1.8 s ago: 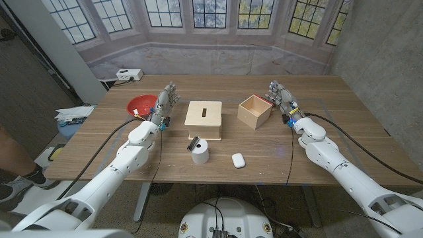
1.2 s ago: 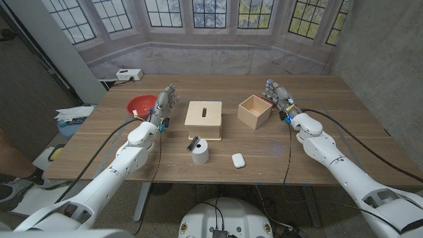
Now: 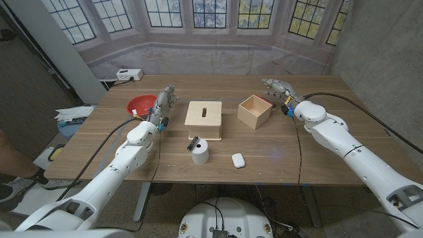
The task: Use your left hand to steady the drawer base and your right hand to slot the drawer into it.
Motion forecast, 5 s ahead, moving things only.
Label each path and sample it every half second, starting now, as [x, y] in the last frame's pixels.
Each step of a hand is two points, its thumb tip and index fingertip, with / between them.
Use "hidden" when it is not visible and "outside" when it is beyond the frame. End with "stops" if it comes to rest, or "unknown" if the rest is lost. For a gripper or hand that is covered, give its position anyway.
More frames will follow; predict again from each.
left robot hand: [178, 98]/[172, 85] [178, 98]/[171, 85] [177, 99]/[171, 86] [178, 99]/[171, 86] [178, 100]/[171, 88] [178, 101]/[172, 89] [178, 102]/[172, 90] [178, 104]/[172, 92] [179, 105]/[172, 93] stops
right robot hand: [265, 93]/[262, 80] [266, 92]/[258, 81] [267, 92]/[256, 83] [269, 92]/[257, 86] [270, 94]/[258, 88] [271, 95]/[258, 91] [270, 97]/[258, 94] [269, 98]/[257, 97] [267, 100]/[257, 100] stops

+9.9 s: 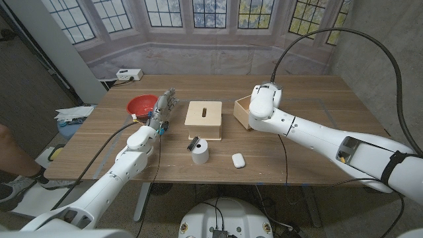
wooden drawer with red front: [251, 112] [250, 112] [250, 113] [249, 113] [248, 114] [246, 115] [244, 116] [242, 118] stops
left robot hand: [178, 100]/[173, 89] [177, 99]/[172, 87] [177, 98]/[172, 86] [177, 96]/[172, 84] [177, 95]/[173, 83] [178, 93]/[174, 81] [179, 91]/[175, 80] [179, 91]/[175, 79] [181, 92]/[177, 81] [182, 99]/[177, 87] [183, 104]/[178, 92]
right robot hand: [264, 107]/[260, 102] [264, 109]/[260, 104] [264, 110]/[260, 105] [265, 111]/[260, 106] [265, 112]/[260, 107] [263, 113]/[258, 108] [261, 114]/[256, 109] [259, 116]/[254, 111] stops

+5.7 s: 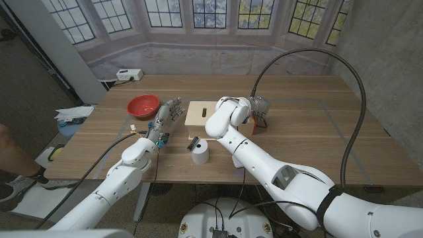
wooden drawer base with slotted top: [204, 120] [204, 120] [204, 120] [204, 120] [204, 120] [204, 120] [205, 120] [206, 120] [208, 119] [210, 119] [213, 118]
left robot hand: [185, 110]/[180, 98] [186, 112]/[183, 100] [187, 113]/[186, 101] [188, 114]/[188, 103] [188, 115]/[188, 104] [189, 115]/[189, 104] [190, 115]/[190, 104] [191, 115]/[191, 104] [192, 115]/[193, 104] [194, 114]/[196, 103] [197, 114]/[198, 102]

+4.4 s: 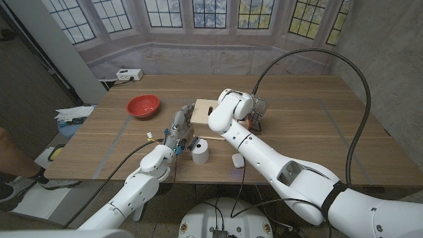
right robot hand: [253, 119]/[249, 112] [252, 118]/[248, 111] [251, 116]/[247, 110] [251, 116]/[247, 110] [251, 115]/[247, 110] [251, 114]/[248, 109] [251, 113]/[248, 108] [253, 111]/[249, 106] [256, 109]/[251, 104] [259, 109]/[252, 105] [262, 111]/[255, 107]

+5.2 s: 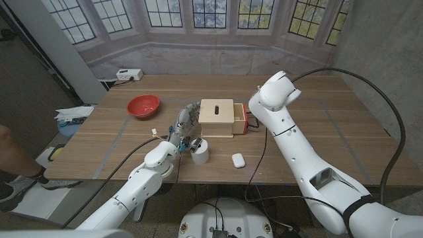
wooden drawer with red front: [232, 118] [232, 118] [231, 118] [230, 118] [227, 119] stops
right robot hand: [262, 112]/[256, 108] [262, 114]/[254, 110] [258, 116]/[250, 111] [254, 119]/[246, 112] [251, 119]/[243, 112] [248, 119]/[240, 112] [246, 118]/[238, 111] [245, 118]/[238, 110] [246, 116]/[238, 109] [247, 114]/[239, 107] [248, 113]/[239, 106]

